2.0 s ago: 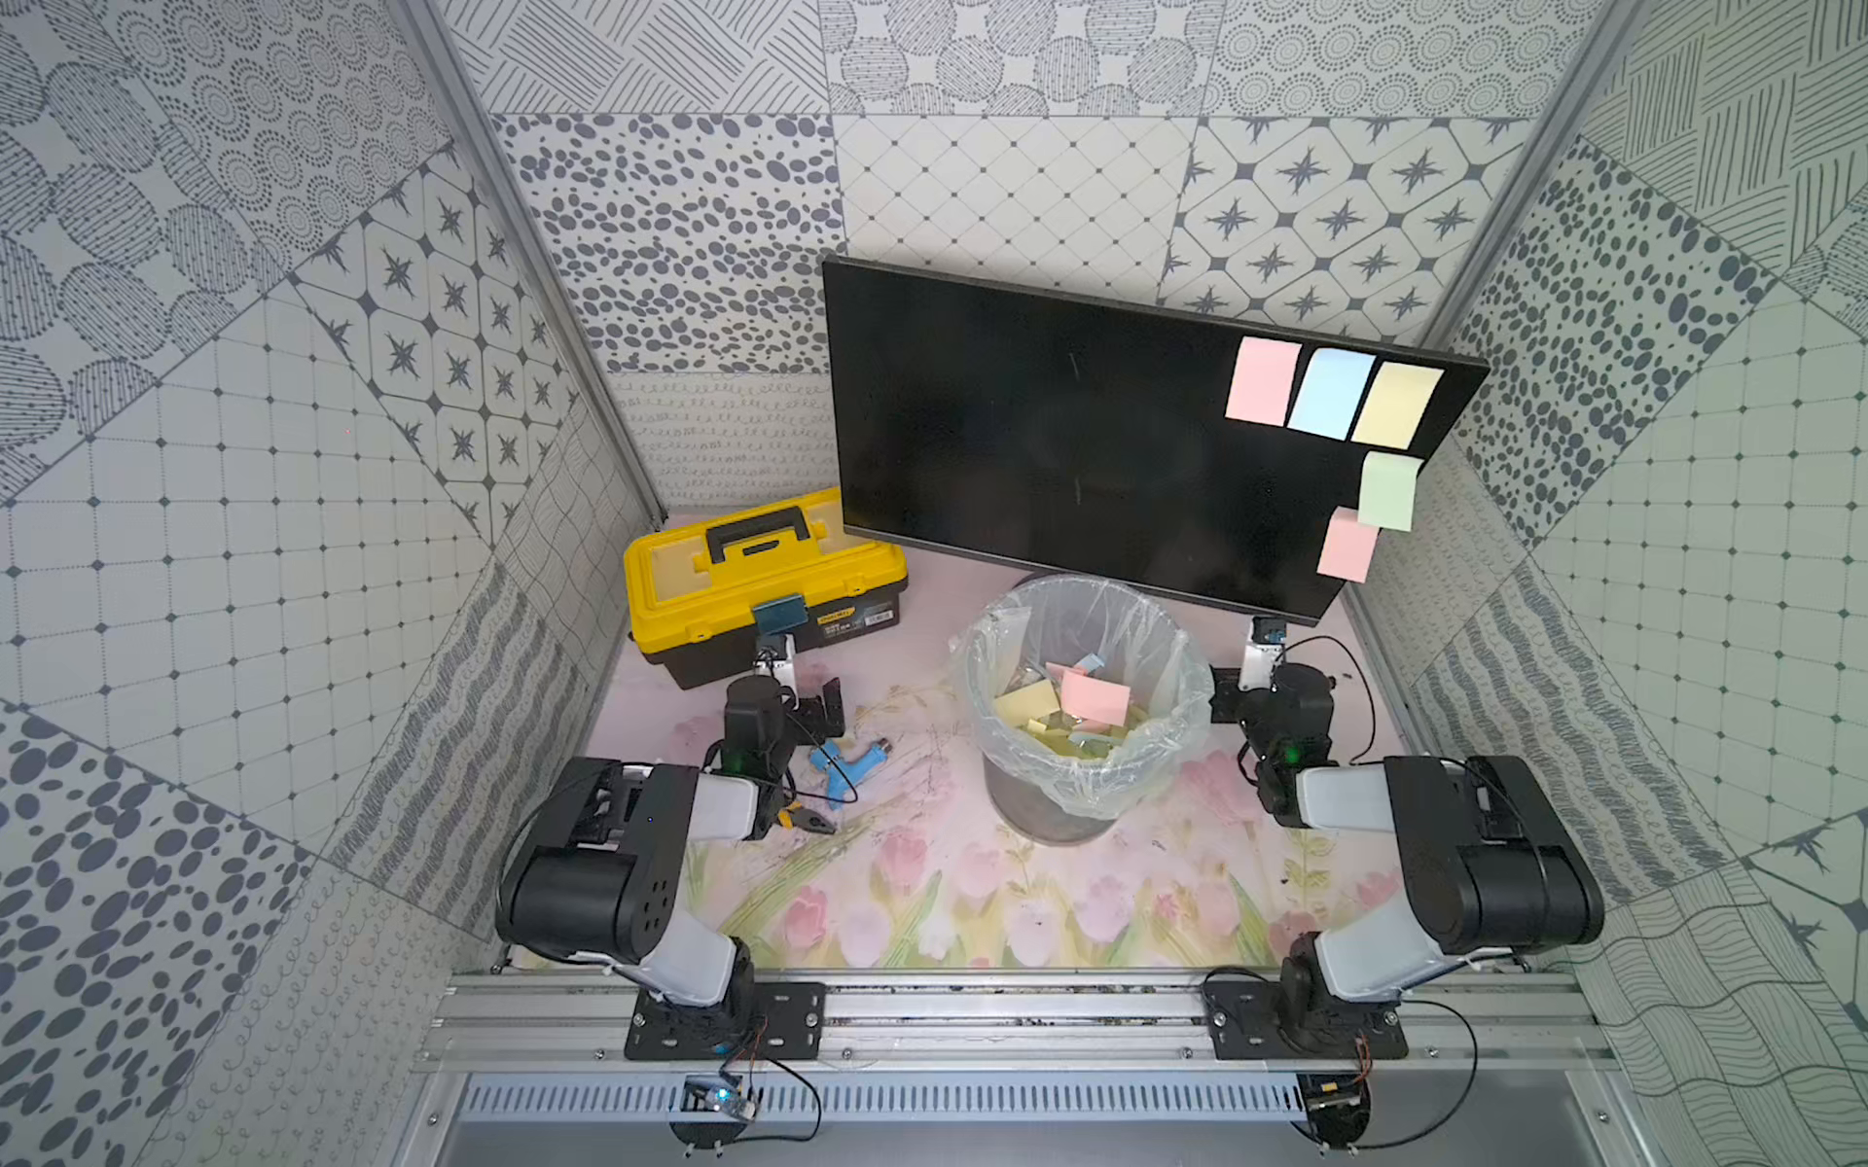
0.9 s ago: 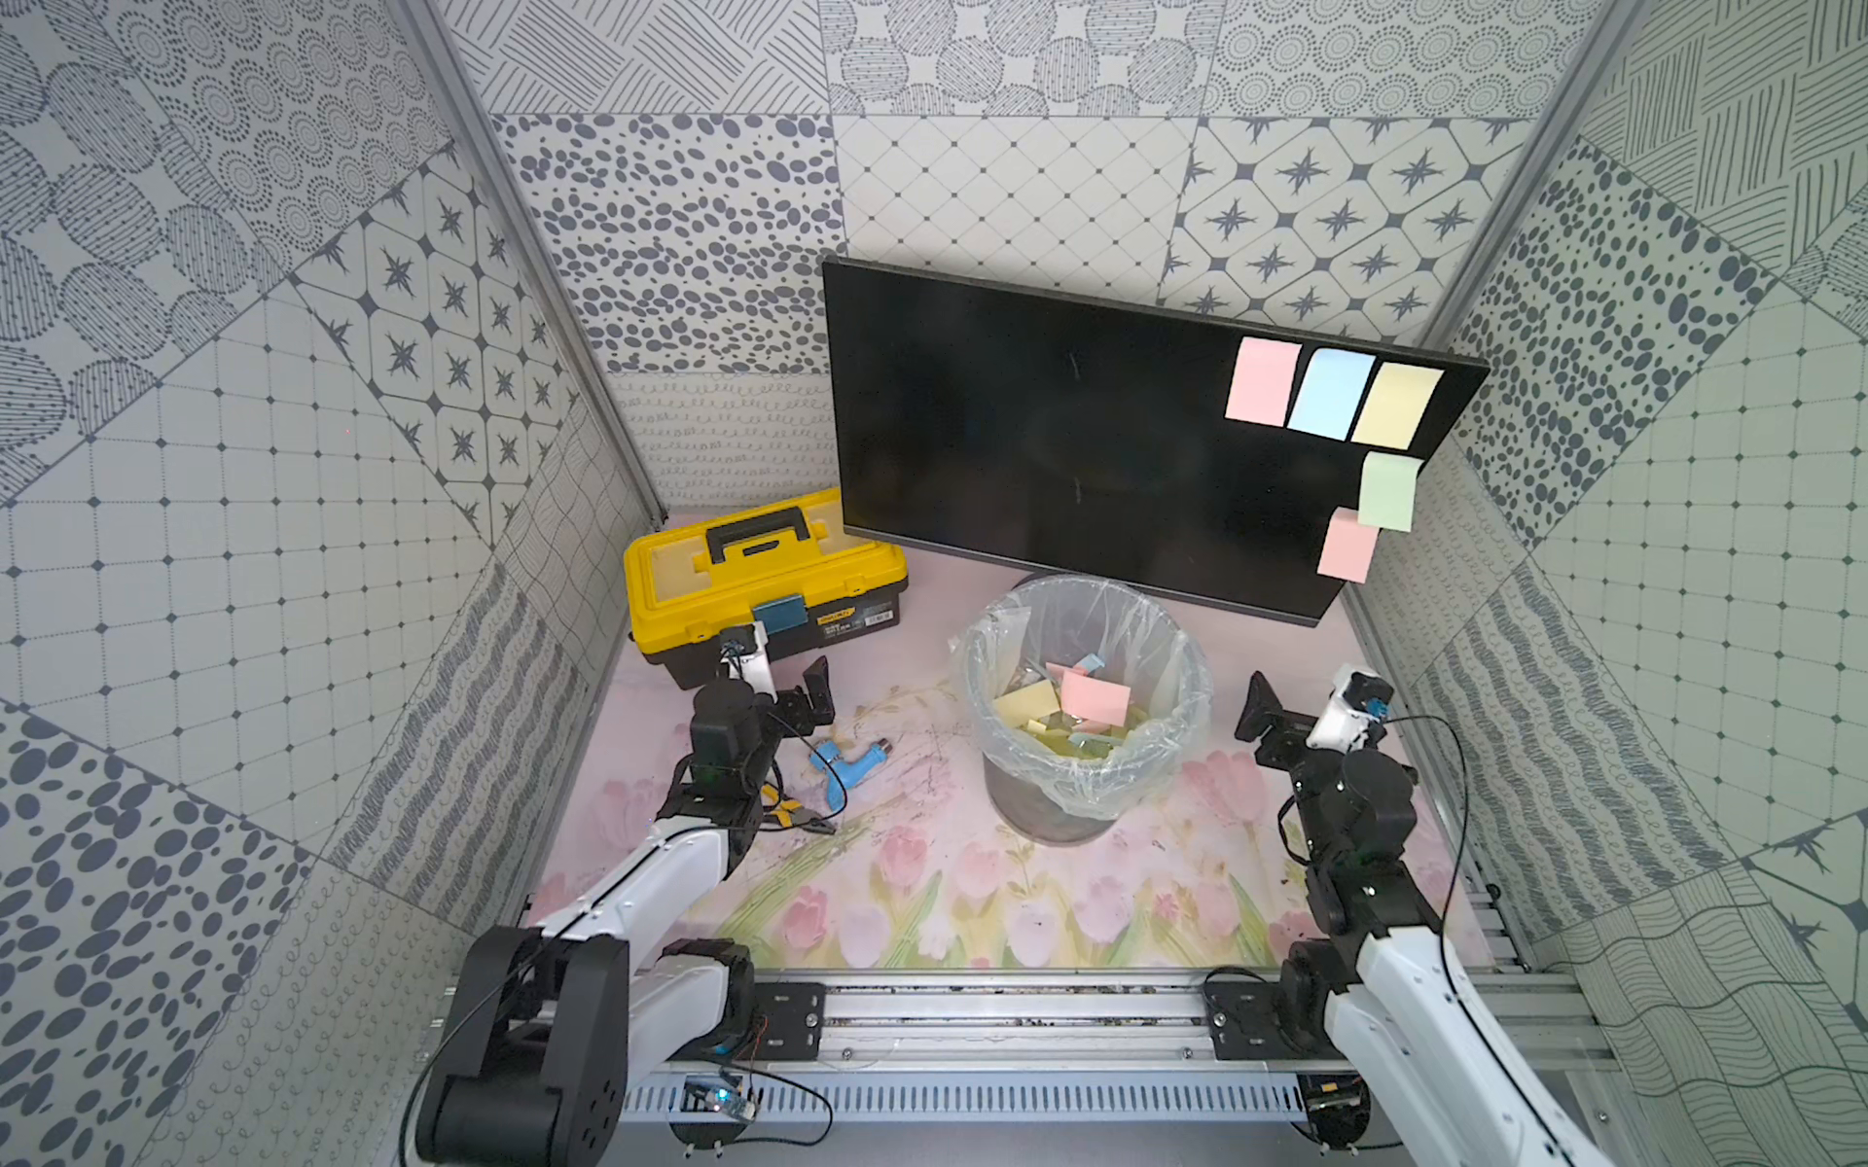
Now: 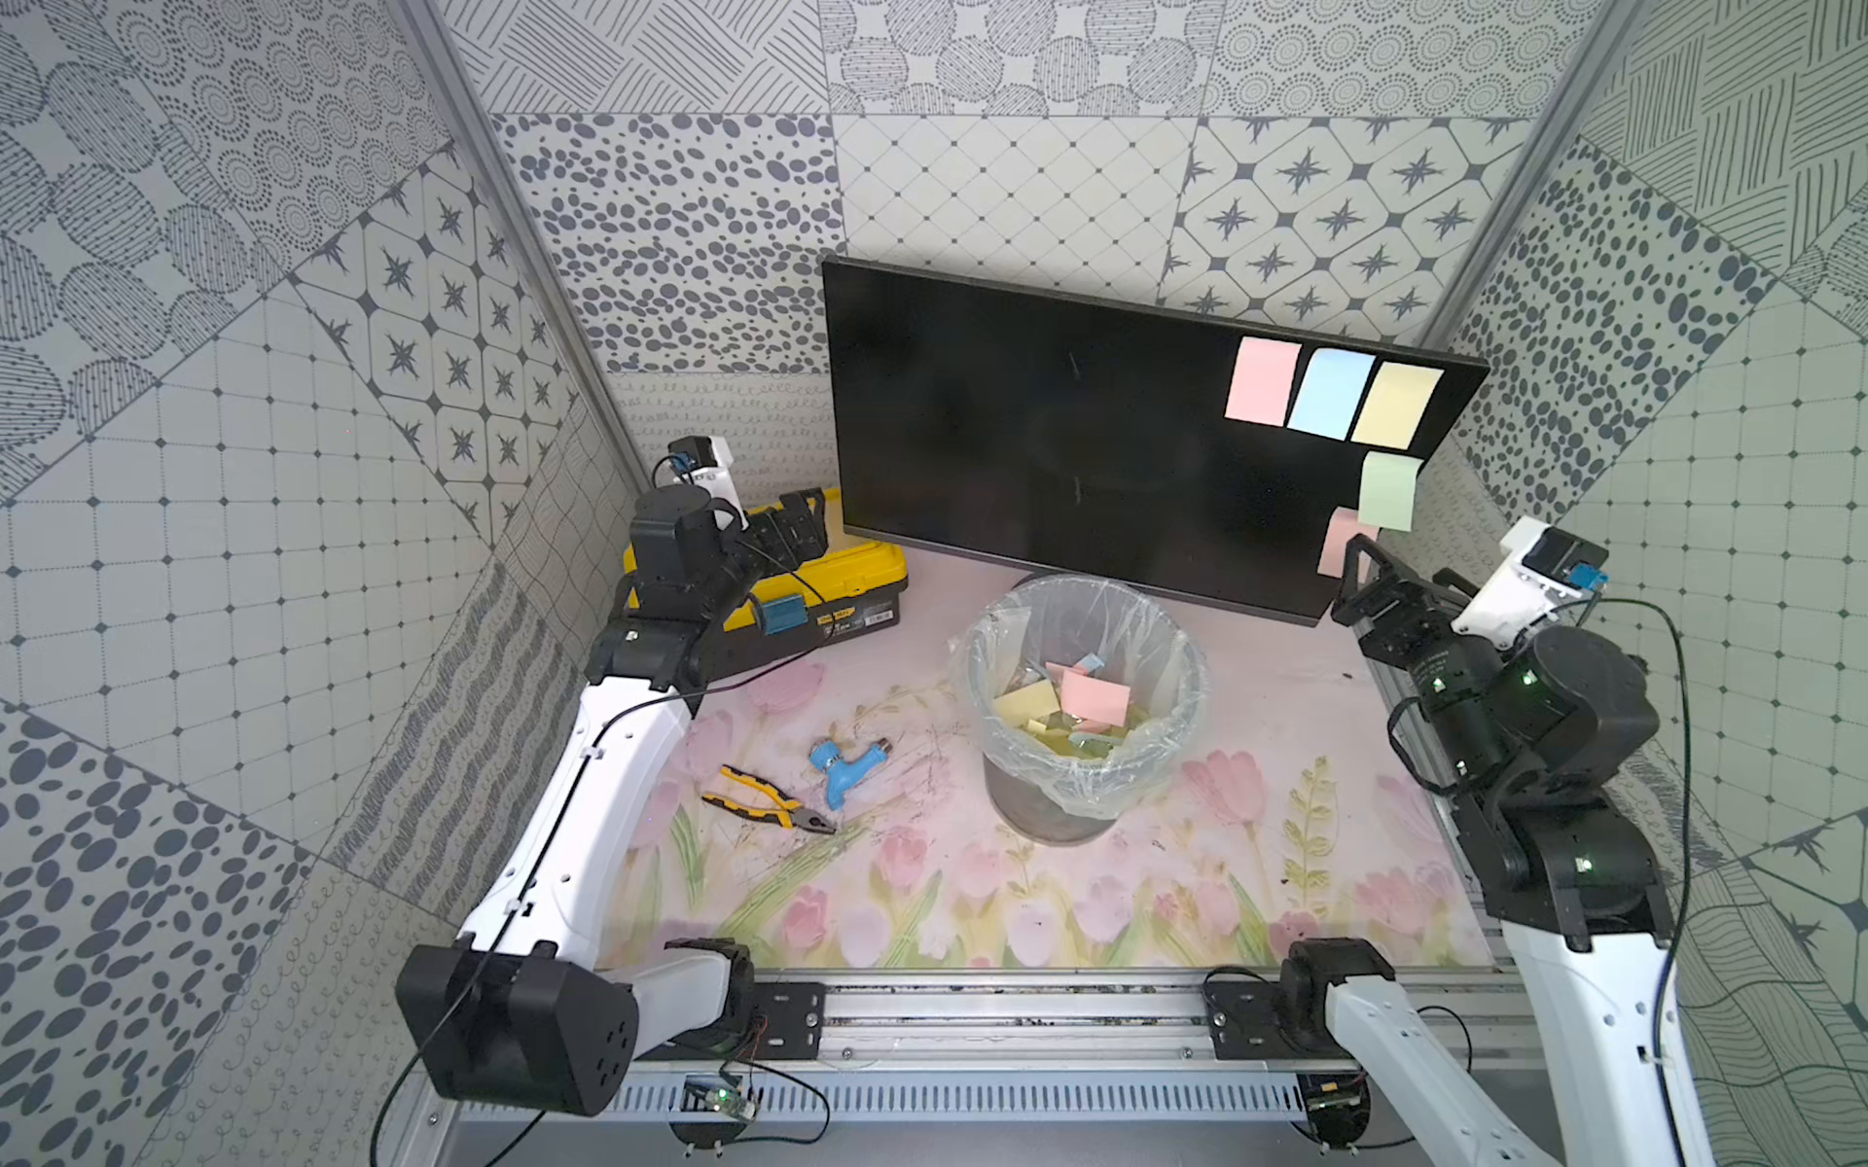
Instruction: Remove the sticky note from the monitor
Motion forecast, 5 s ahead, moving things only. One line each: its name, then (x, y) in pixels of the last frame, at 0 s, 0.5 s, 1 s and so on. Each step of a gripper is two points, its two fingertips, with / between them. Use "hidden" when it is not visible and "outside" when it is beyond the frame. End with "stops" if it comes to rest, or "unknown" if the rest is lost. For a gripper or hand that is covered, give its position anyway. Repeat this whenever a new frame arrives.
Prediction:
pink sticky note: (1261, 379) (1261, 379) (1261, 379) (1261, 379) (1260, 382) (1253, 410) (1167, 501) (1027, 639) (1030, 709) hidden (1051, 709)
left gripper: (823, 490)/(823, 516) (928, 499)/(922, 516) (992, 562)/(984, 576) (1005, 585)/(996, 596) (1007, 589)/(998, 601) (1004, 589)/(996, 601) (979, 571)/(971, 586) (931, 563)/(925, 578) stops
right gripper: (1357, 537)/(1343, 578) (1278, 426)/(1284, 458) (1290, 400)/(1288, 441) (1276, 392)/(1278, 424) (1263, 399)/(1266, 407) (1259, 423)/(1261, 431) (1175, 510)/(1178, 518) (1039, 639)/(1042, 648) (1039, 694)/(1045, 703) (1030, 697)/(1048, 721) (1042, 668)/(1062, 703)

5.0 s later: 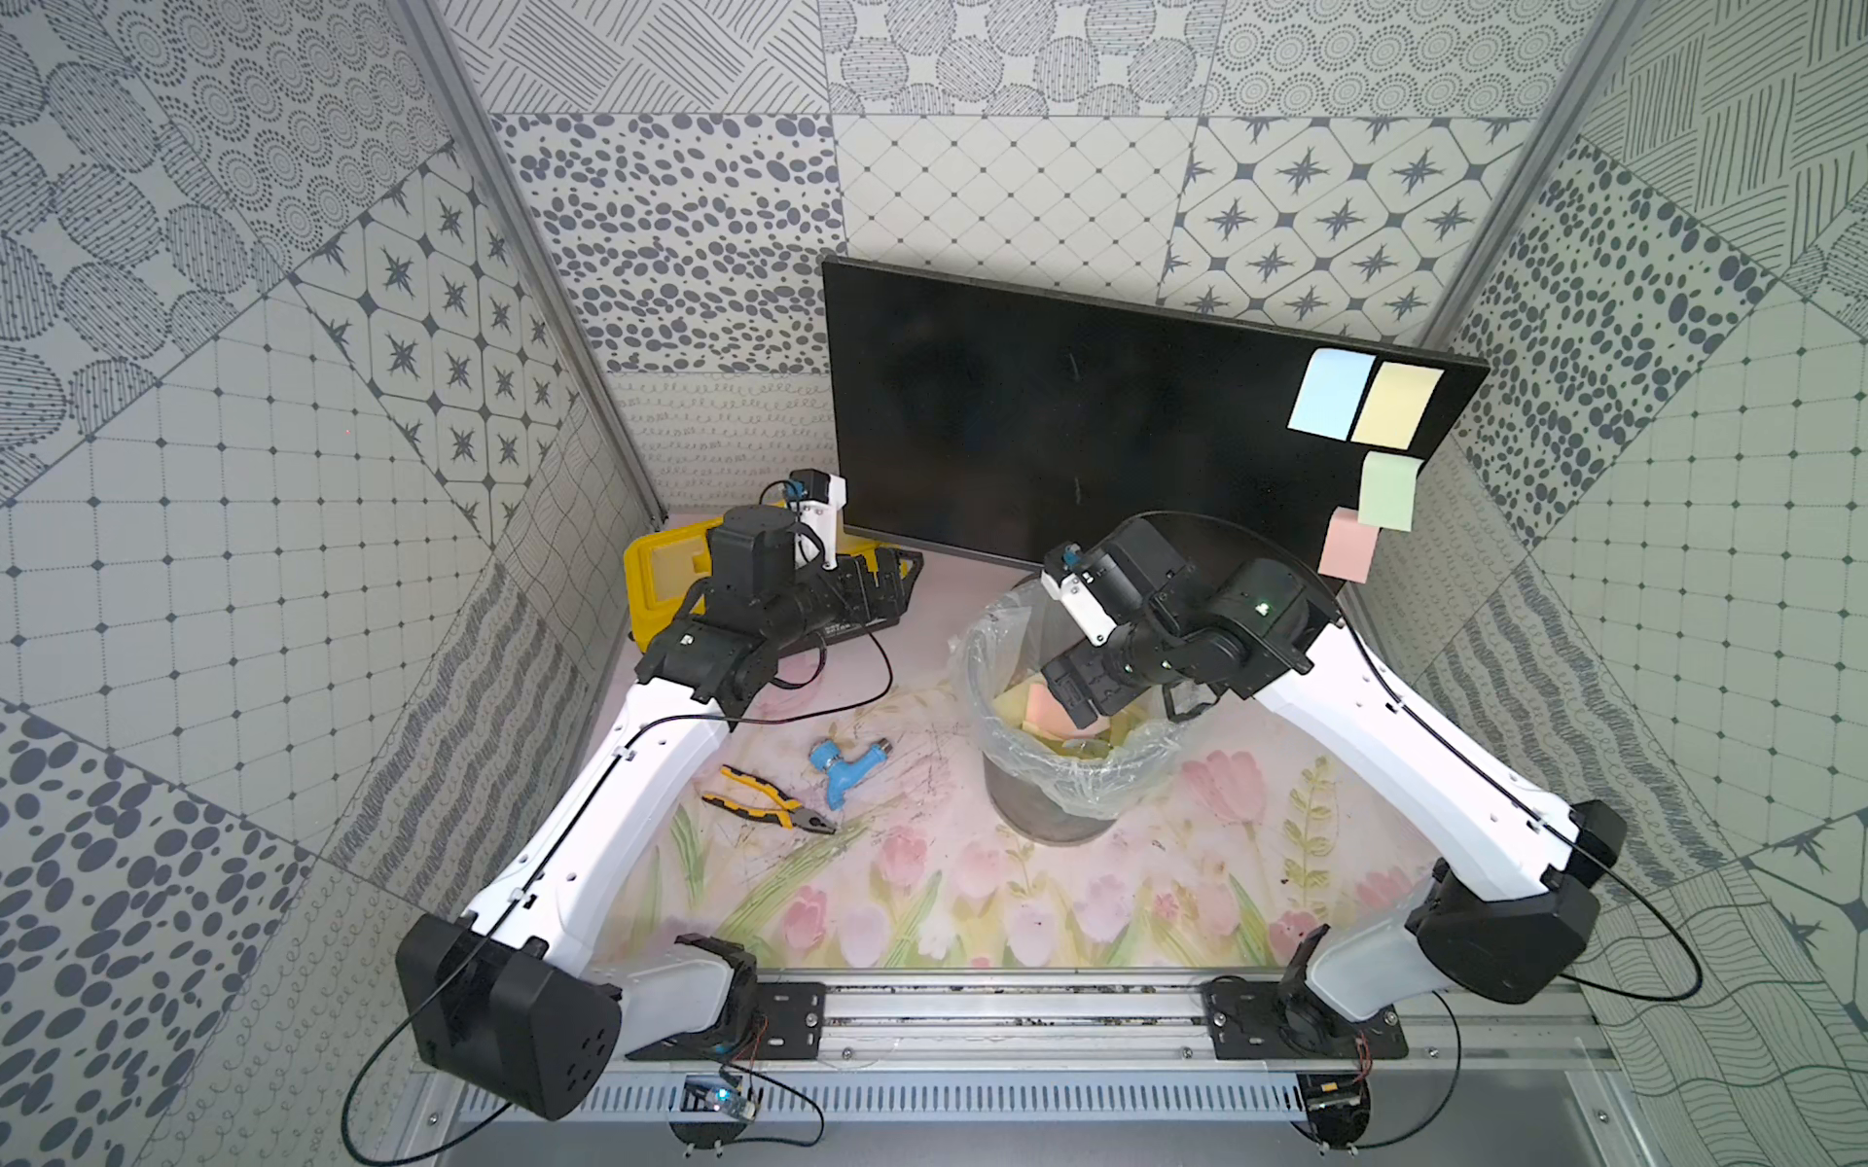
blue sticky note: (1331, 391) (1331, 391) (1331, 391) (1331, 391) (1331, 391) (1331, 391) (1322, 397) (1307, 423) (1170, 519) (1058, 651) (1050, 686)
left gripper: (922, 557)/(916, 572) (954, 493)/(949, 513) (1031, 470)/(1022, 489) (1088, 477)/(1080, 494) (1097, 481)/(1089, 499) (1097, 481)/(1089, 499) (1100, 481)/(1092, 499) (1094, 479)/(1086, 496) (1002, 511)/(996, 529) (950, 544)/(944, 559) (943, 556)/(937, 571)
right gripper: (1042, 668)/(1062, 703) (1112, 563)/(1127, 592) (1263, 457)/(1270, 492) (1363, 389)/(1370, 427) (1353, 394)/(1362, 429) (1328, 397)/(1343, 426) (1316, 409)/(1319, 417) (1302, 438)/(1304, 447) (1170, 534)/(1173, 541) (1068, 651)/(1071, 660) (1057, 678)/(1060, 687)

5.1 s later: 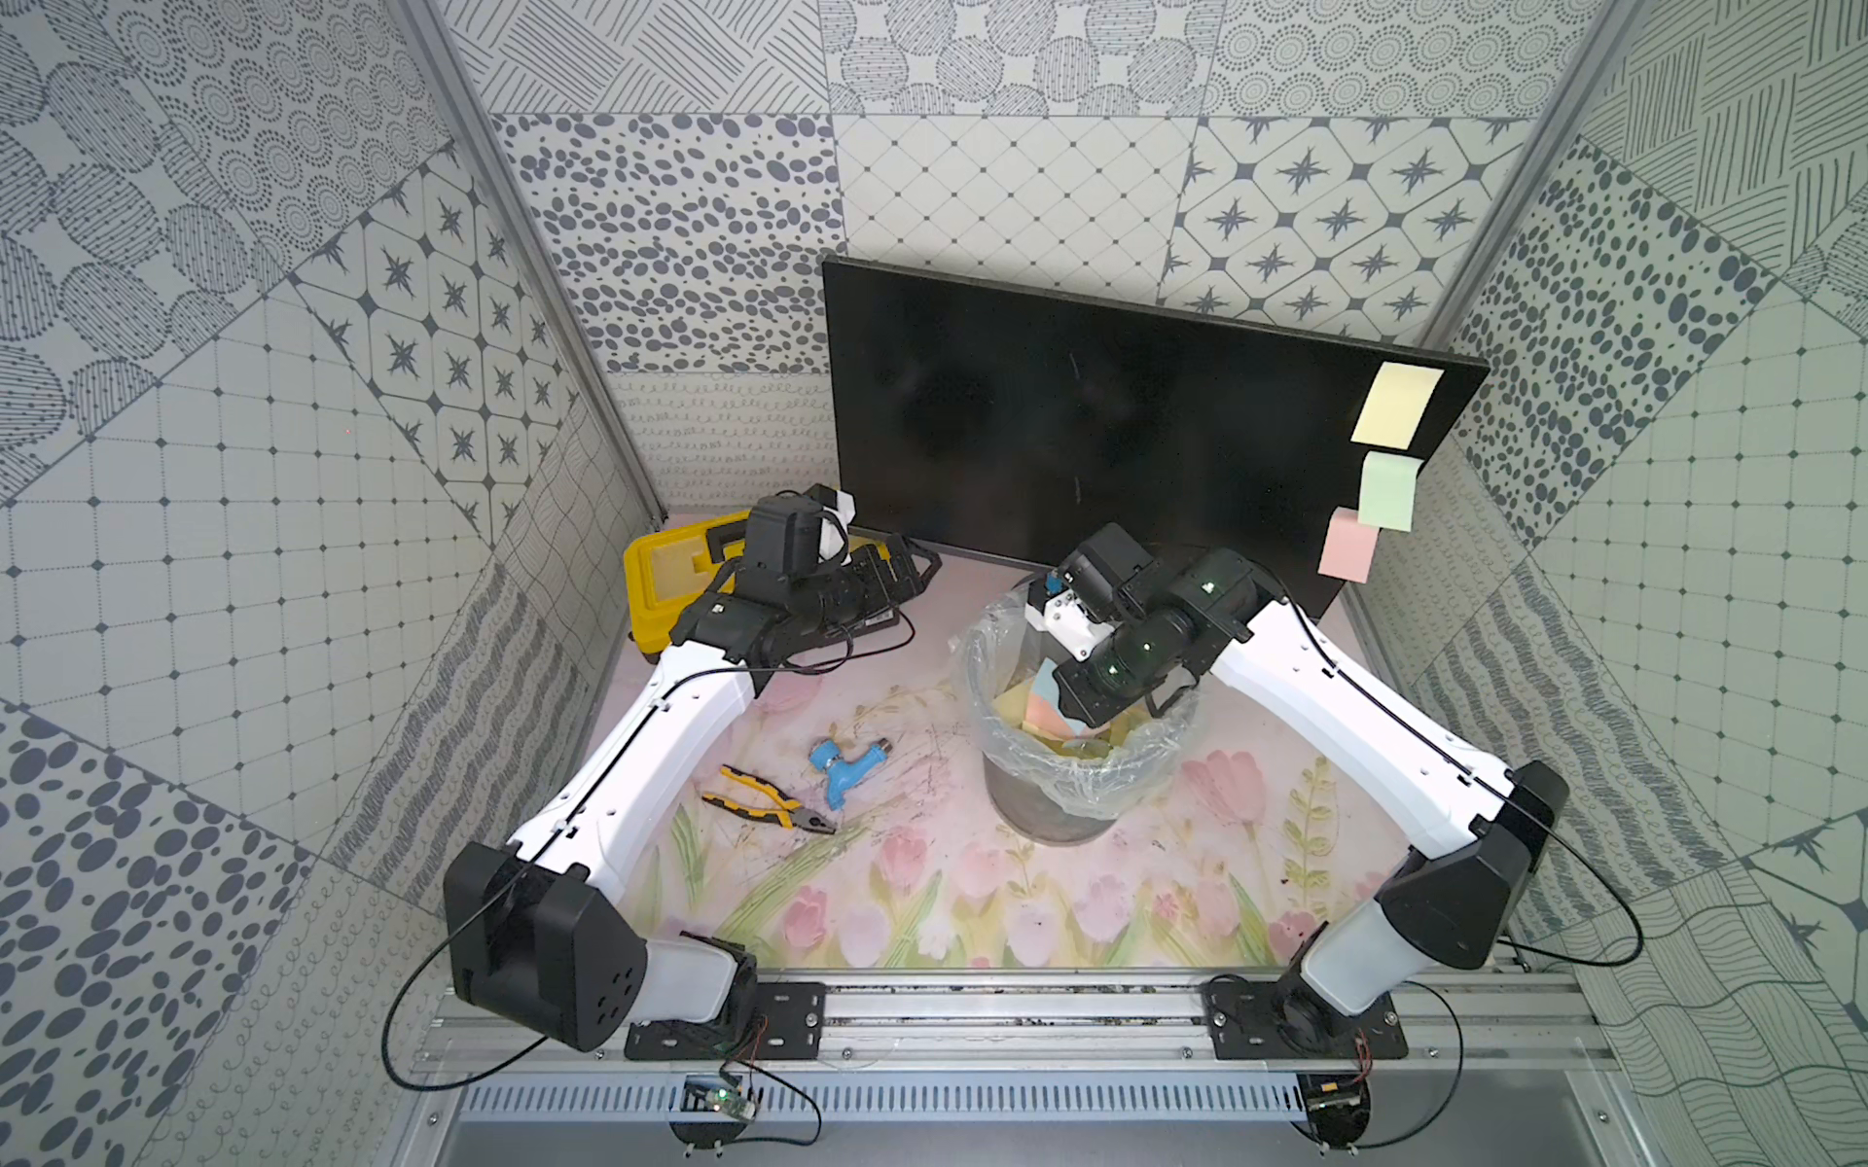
left gripper: (943, 557)/(937, 572) (943, 557)/(937, 572) (953, 532)/(947, 548) (999, 496)/(992, 513) (1063, 474)/(1055, 491) (1102, 463)/(1093, 480) stops
right gripper: (1057, 680)/(1060, 689) (1051, 665)/(1062, 694) (1083, 607)/(1096, 638) (1191, 516)/(1205, 547) (1354, 444)/(1366, 480) (1454, 431)/(1466, 469) (1423, 414)/(1438, 452) (1382, 416)/(1397, 446) (1392, 422)/(1395, 431) stops

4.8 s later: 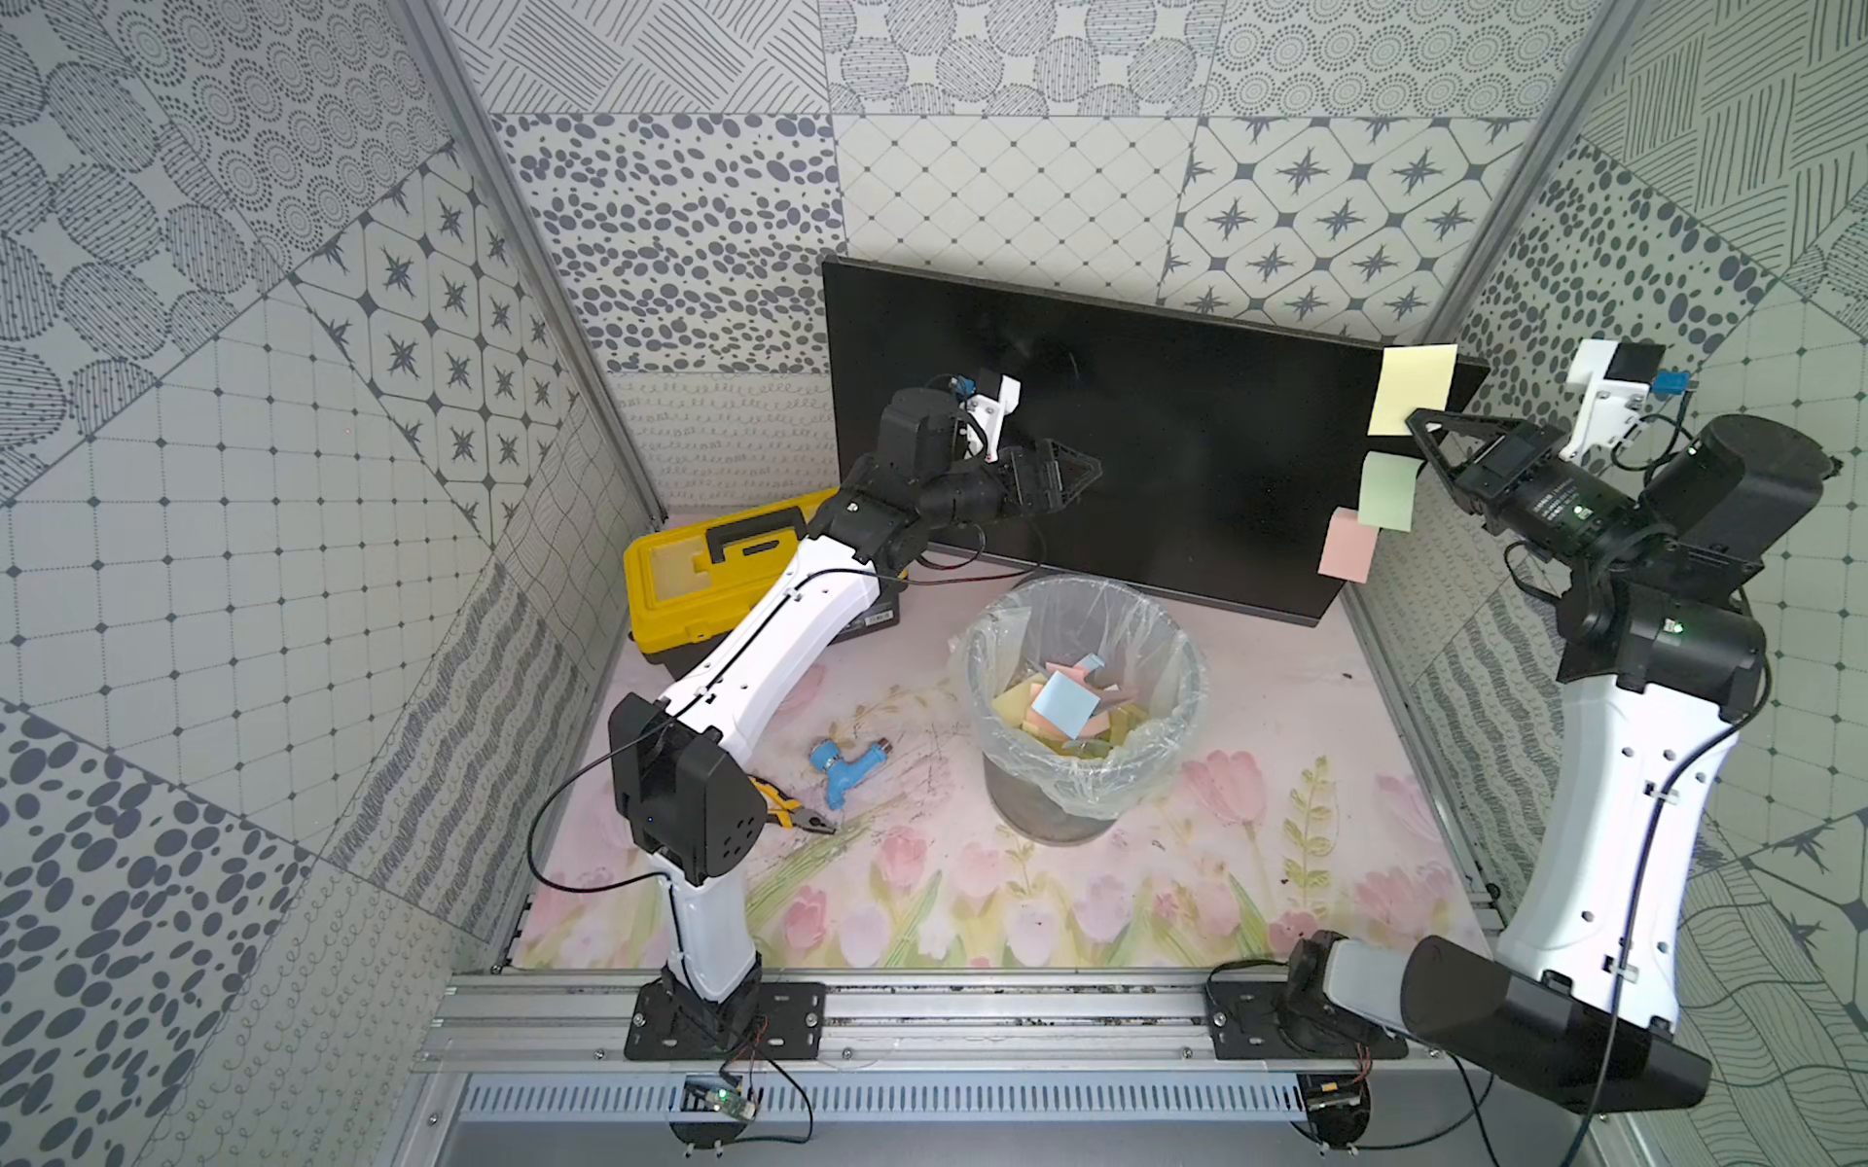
yellow sticky note: (1413, 388) (1374, 397) (1253, 423) (1131, 550) (1071, 638) (1062, 668) (1057, 673) (1025, 696) stops
left gripper: (1106, 464)/(1097, 481) (1094, 470)/(1086, 487) (1021, 495)/(1013, 513) (978, 525)/(971, 542) (967, 549)/(960, 567) (972, 557)/(963, 575) (972, 557)/(963, 575) (974, 560)/(966, 575) (973, 562)/(964, 577) (970, 563)/(961, 578) (984, 540)/(976, 555)
right gripper: (1410, 414)/(1413, 423) (1374, 420)/(1377, 429) (1262, 445)/(1265, 454) (1144, 559)/(1147, 568) (1085, 636)/(1088, 644) (1074, 661)/(1077, 671) (1065, 647)/(1078, 678) (1022, 684)/(1055, 701) (994, 680)/(1041, 697) (1029, 637)/(1077, 664) (1123, 585)/(1161, 621)

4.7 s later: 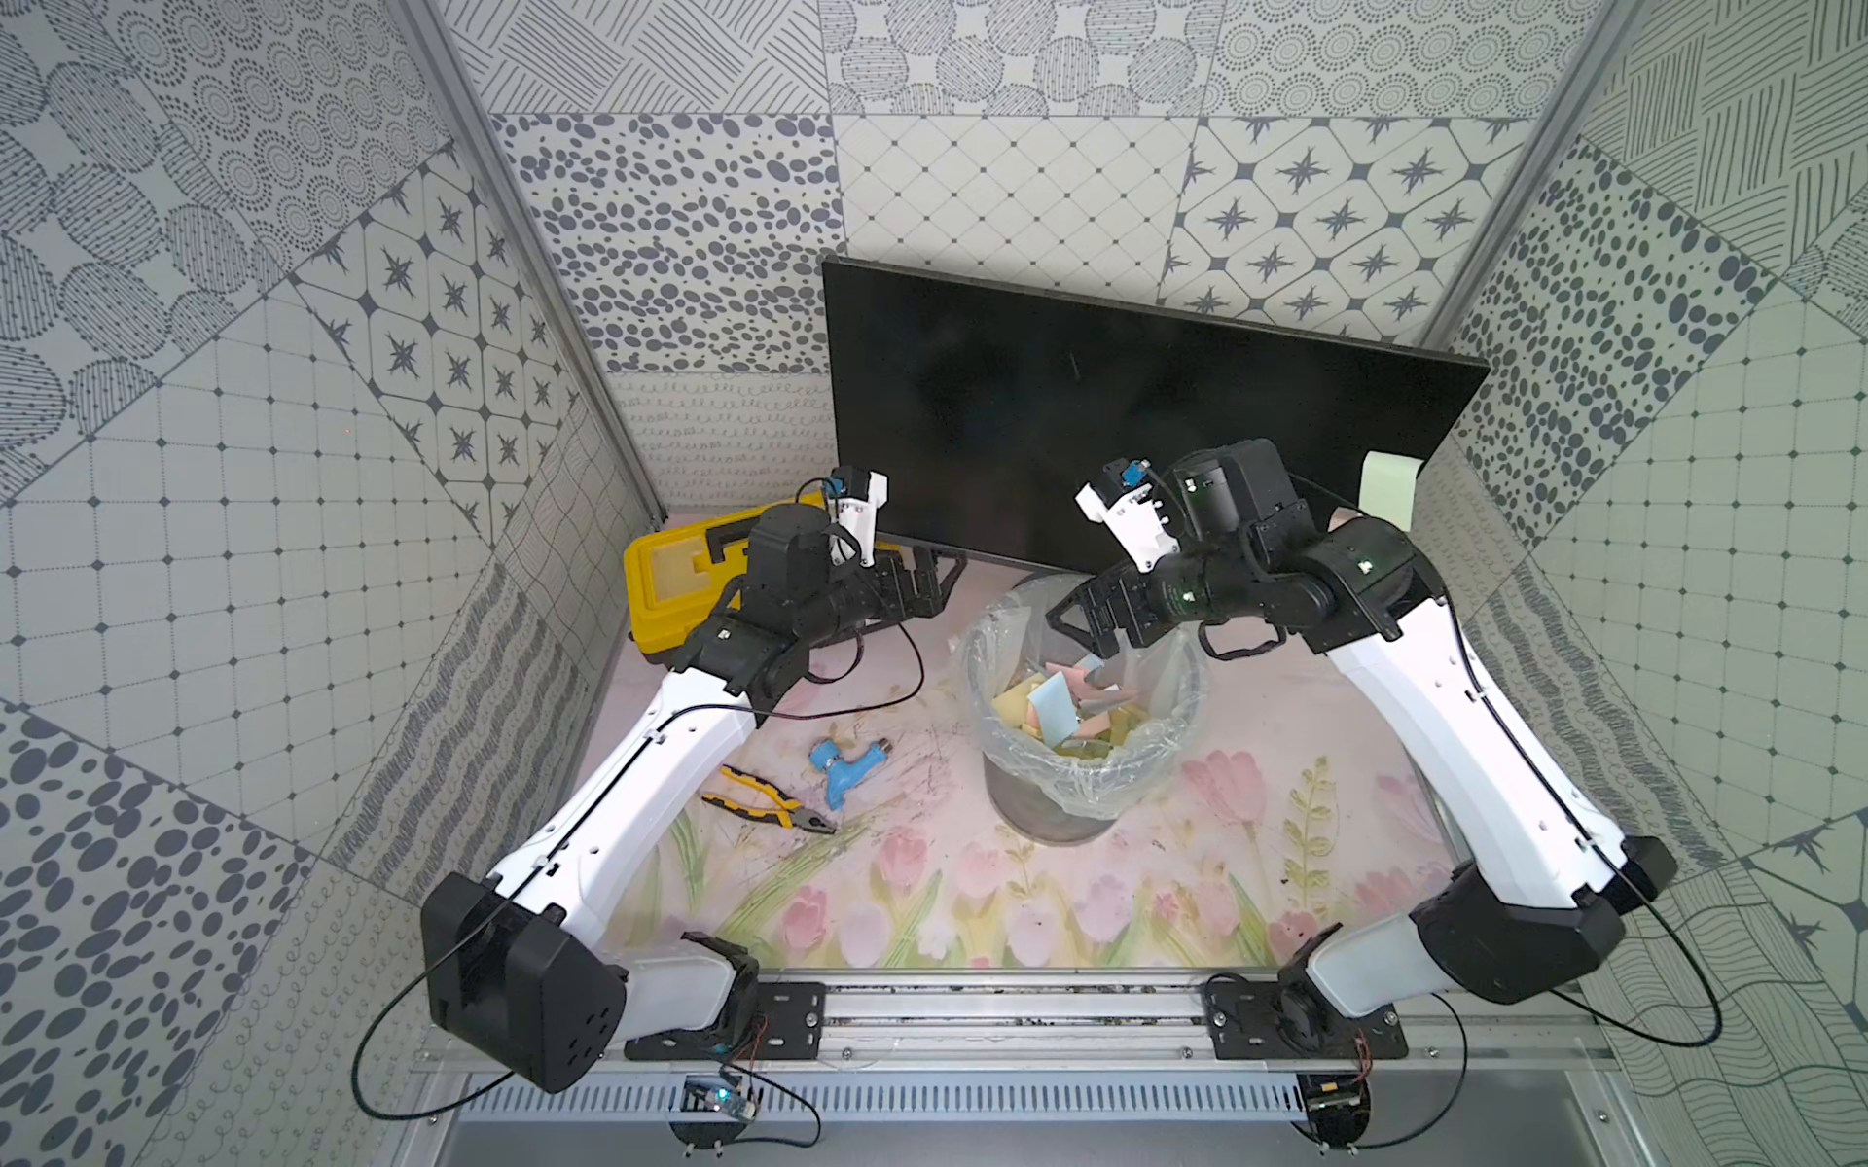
green sticky note: (1386, 490) hidden hidden (1386, 490) (1386, 490) (1386, 490) (1386, 489) (1384, 487) (1385, 486) (1369, 483) (1312, 493)
left gripper: (969, 557)/(960, 572) (992, 531)/(983, 547) (1022, 516)/(1013, 533) (1063, 524)/(1054, 538) (1082, 532)/(1074, 546) (1089, 534)/(1081, 548) (1092, 534)/(1084, 548) (1094, 534)/(1086, 548) (1094, 528)/(1086, 543) (1085, 523)/(1076, 538) (1047, 516)/(1039, 531)
right gripper: (1048, 619)/(1094, 651) (1160, 568)/(1194, 607) (1269, 530)/(1296, 575) (1369, 518)/(1396, 569) (1419, 508)/(1438, 562) (1420, 495)/(1423, 544) (1393, 492)/(1399, 531) (1387, 496)/(1393, 506) (1390, 489)/(1395, 498) (1375, 486)/(1379, 495) (1319, 495)/(1324, 503)

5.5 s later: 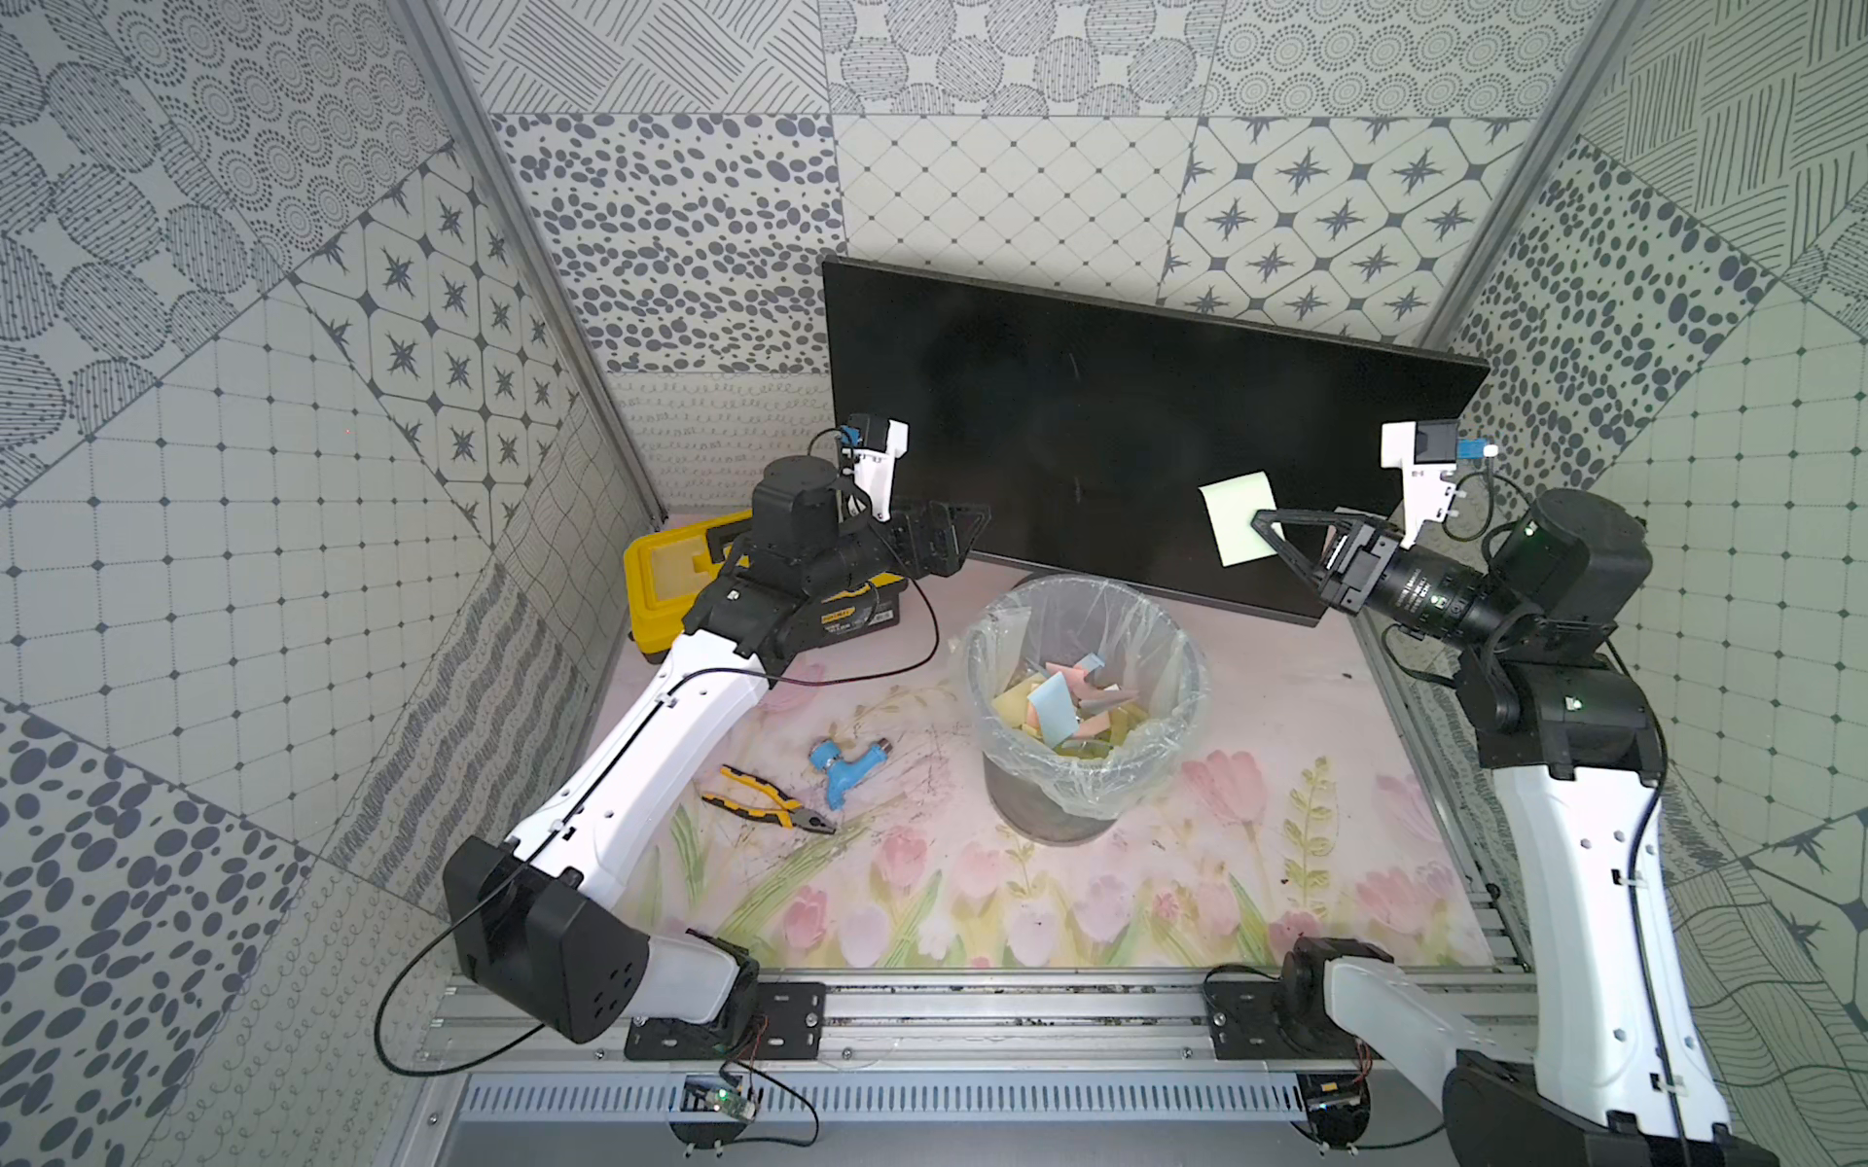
green sticky note: (1241, 519) (1173, 573) (1086, 649) (1048, 696) stops
left gripper: (992, 513)/(984, 531) (989, 559)/(980, 573) (987, 640)/(978, 652) (990, 660)/(981, 672) (992, 662)/(984, 674) (993, 661)/(984, 673) (996, 650)/(987, 665) (990, 621)/(982, 635) (1015, 575)/(1006, 590) (1045, 546)/(1036, 562) (1074, 525)/(1065, 543)
right gripper: (1252, 519)/(1255, 525) (1182, 569)/(1185, 578) (1092, 641)/(1095, 650) (1054, 685)/(1057, 693) (1052, 700)/(1057, 711) (1040, 698)/(1061, 719) (1051, 676)/(1084, 701) (1137, 625)/(1167, 662) (1262, 571)/(1285, 616) (1333, 557)/(1350, 605) (1381, 557)/(1392, 607)

